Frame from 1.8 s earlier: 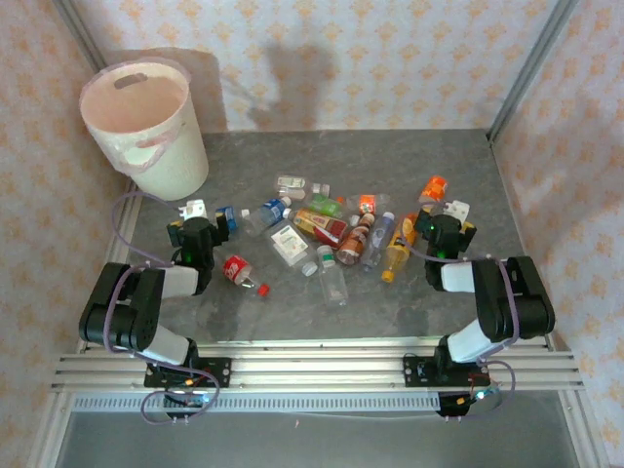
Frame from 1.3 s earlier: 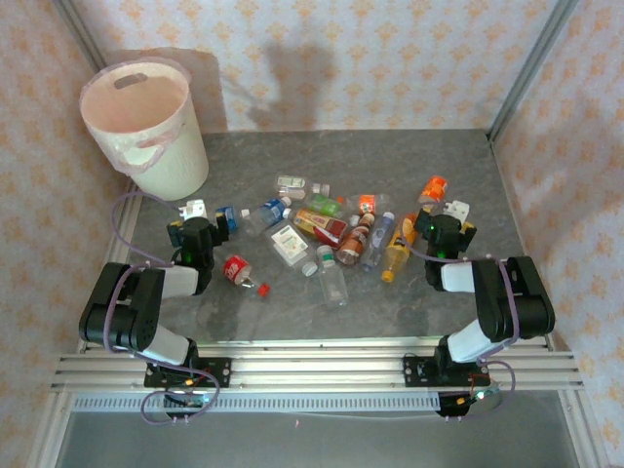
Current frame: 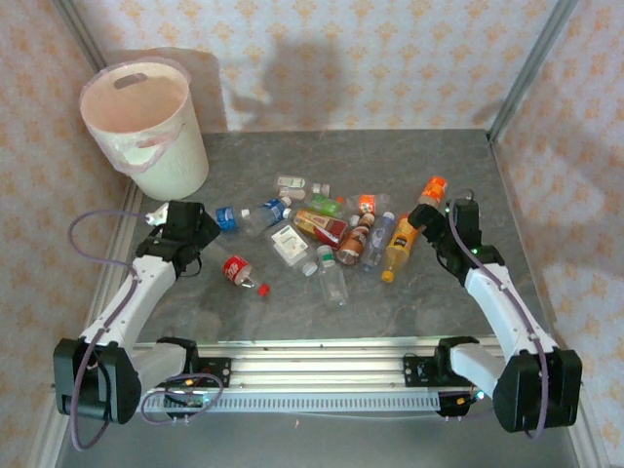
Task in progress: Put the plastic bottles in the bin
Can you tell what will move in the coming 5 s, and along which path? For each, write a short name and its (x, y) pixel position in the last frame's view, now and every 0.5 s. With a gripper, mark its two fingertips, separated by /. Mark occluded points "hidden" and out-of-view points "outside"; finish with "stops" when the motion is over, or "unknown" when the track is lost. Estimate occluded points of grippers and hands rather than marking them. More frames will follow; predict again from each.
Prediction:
clear bottle with blue label: (220, 219) (220, 219) (220, 219) (220, 219) (220, 219) (221, 215) (225, 205) (229, 176) (197, 138) (166, 101) hidden
robot's left gripper: (177, 249)/(205, 225) (195, 238)/(226, 217) (204, 219)/(226, 192) (218, 226)/(230, 195) (218, 229)/(228, 200) (222, 227)/(231, 207) (221, 205)/(234, 188) (229, 160)/(251, 151) (151, 88)/(177, 75) (130, 89)/(149, 74) (156, 96)/(176, 86)
robot's right gripper: (419, 215)/(444, 237) (419, 221)/(444, 244) (422, 220)/(447, 244) (422, 230)/(447, 254) (425, 232)/(449, 257) (428, 237)/(453, 261) (431, 237)/(457, 261) (443, 219)/(468, 243) (452, 218)/(479, 242) (444, 222)/(475, 243) (440, 226)/(471, 246)

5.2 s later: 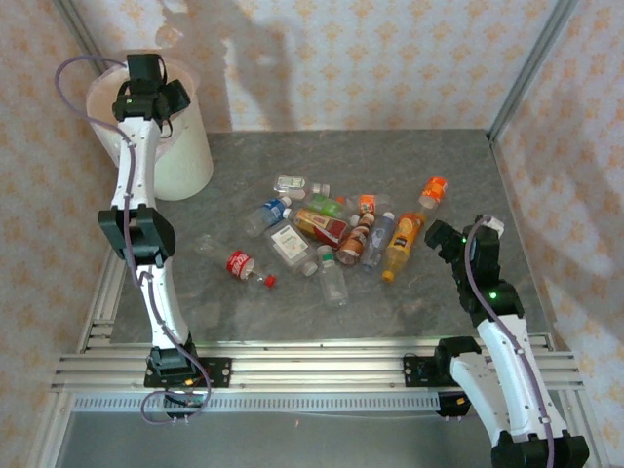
small bottle with orange label: (431, 195) (431, 195) (431, 195) (431, 195) (431, 195) (439, 191) (446, 187) (422, 191) (382, 198) (351, 203) (349, 201)
white bin with pink liner: (151, 129) (165, 133) stops
robot's left gripper: (156, 105)/(176, 95) (165, 112)/(188, 99) (177, 110)/(205, 94) (168, 99)/(196, 78) (228, 128)/(258, 116) (235, 163)/(263, 152) (252, 173)/(280, 161) (296, 183)/(322, 173) (333, 174)/(353, 172) (349, 172)/(364, 170) (354, 167)/(363, 167)
robot's right gripper: (440, 227)/(471, 246) (438, 227)/(470, 247) (438, 227)/(469, 247) (433, 218)/(461, 240) (420, 199)/(445, 215) (419, 203)/(440, 216) (435, 199)/(451, 208) (402, 176)/(418, 181) (351, 202)/(363, 197) (335, 206)/(344, 199) (334, 204)/(346, 196)

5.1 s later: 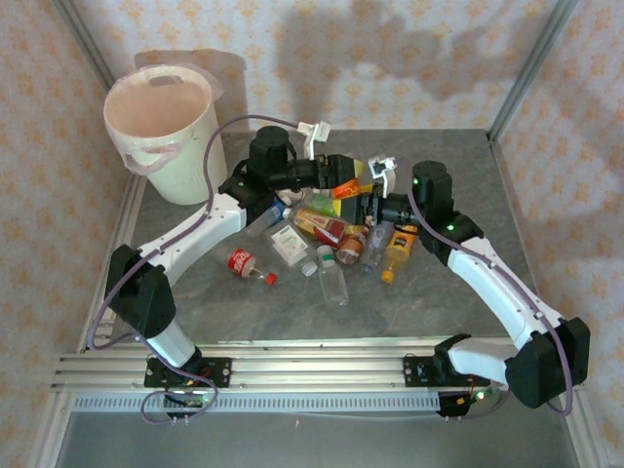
small bottle with orange label: (349, 201) (327, 187) (269, 145) (190, 98) hidden hidden hidden hidden hidden hidden hidden
robot's left gripper: (353, 168)/(362, 167) (330, 156)/(346, 155) (252, 111)/(272, 105) (153, 69)/(175, 56) (107, 74)/(126, 58) (110, 89)/(129, 80) (102, 96)/(128, 82) (113, 96)/(147, 74) (190, 98)/(229, 82) (233, 152)/(273, 143) (186, 235)/(216, 211)
robot's right gripper: (334, 203)/(347, 195) (341, 200)/(366, 191) (351, 198)/(380, 190) (356, 194)/(388, 188) (361, 193)/(394, 188) (362, 196)/(395, 190) (361, 198)/(394, 193) (368, 197)/(402, 195) (381, 198)/(416, 202) (386, 202)/(421, 209) (387, 203)/(421, 211)

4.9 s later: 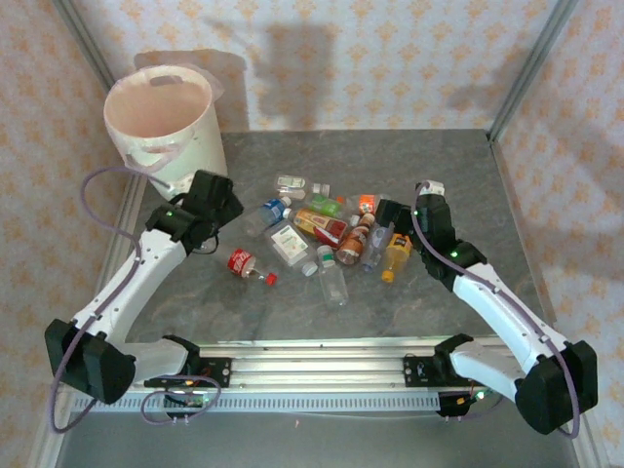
cola bottle with red label: (237, 259) (237, 259) (237, 259) (236, 256) (233, 238) (211, 174) (182, 102) (171, 74) (179, 86) hidden hidden
robot's left gripper: (195, 223)/(228, 202) (184, 256)/(208, 228) (195, 260)/(215, 233) (206, 253)/(219, 234) (199, 223)/(213, 209) (175, 142)/(197, 133) (139, 58)/(165, 48) (119, 8)/outside (154, 43)/(180, 42) (177, 70)/(208, 70) (172, 67)/(209, 63)

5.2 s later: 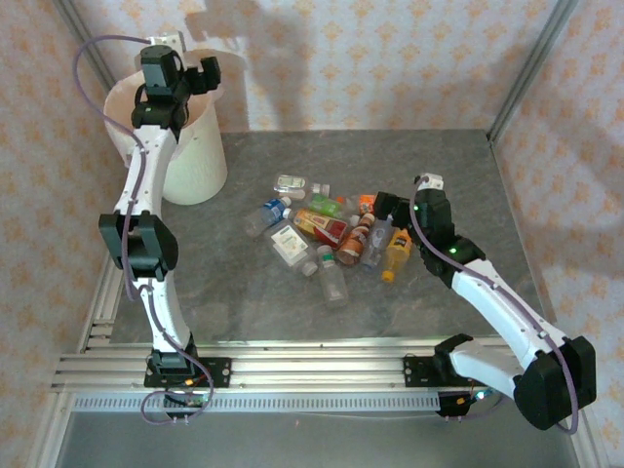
yellow juice bottle: (401, 246) (401, 246) (401, 246) (401, 246) (405, 251) (410, 256) (400, 241) (382, 214) (350, 201) (329, 195) (326, 193)
robot's left gripper: (170, 67)/(207, 61) (173, 64)/(211, 49) (238, 142)/(275, 133) (223, 167)/(260, 156) (224, 170)/(261, 159) (227, 172)/(263, 161) (240, 176)/(275, 166) (281, 169)/(309, 166) (317, 178)/(340, 180) (331, 175)/(346, 174) (330, 172)/(343, 171)
robot's right gripper: (385, 195)/(419, 202) (400, 219)/(431, 236) (388, 227)/(410, 239) (398, 232)/(421, 246) (397, 254)/(418, 266) (396, 261)/(420, 272) (402, 250)/(420, 257) (375, 225)/(391, 227) (331, 211)/(344, 207) (318, 212)/(330, 208) (317, 209)/(341, 201)

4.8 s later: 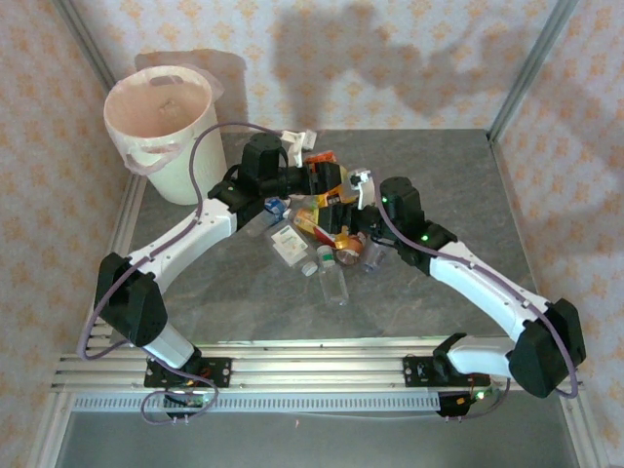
yellow juice bottle: (329, 195) (323, 190) (272, 150) (221, 111) (171, 71) (148, 86) (125, 100) (141, 114) hidden hidden hidden
robot's left gripper: (333, 174)/(345, 173) (323, 169)/(337, 167) (297, 155)/(314, 155) (234, 108)/(257, 107) (134, 49)/(161, 40) (106, 56)/(129, 44) (102, 90)/(123, 77) (107, 117)/(131, 100) (103, 109)/(129, 84) (134, 100)/(163, 71) (223, 141)/(261, 131)
robot's right gripper: (316, 211)/(333, 206) (327, 203)/(354, 193) (357, 193)/(392, 191) (366, 191)/(402, 191) (368, 191)/(404, 193) (368, 193)/(404, 196) (366, 195)/(402, 198) (367, 198)/(403, 200) (367, 198)/(404, 201) (374, 195)/(409, 202) (385, 196)/(421, 206)

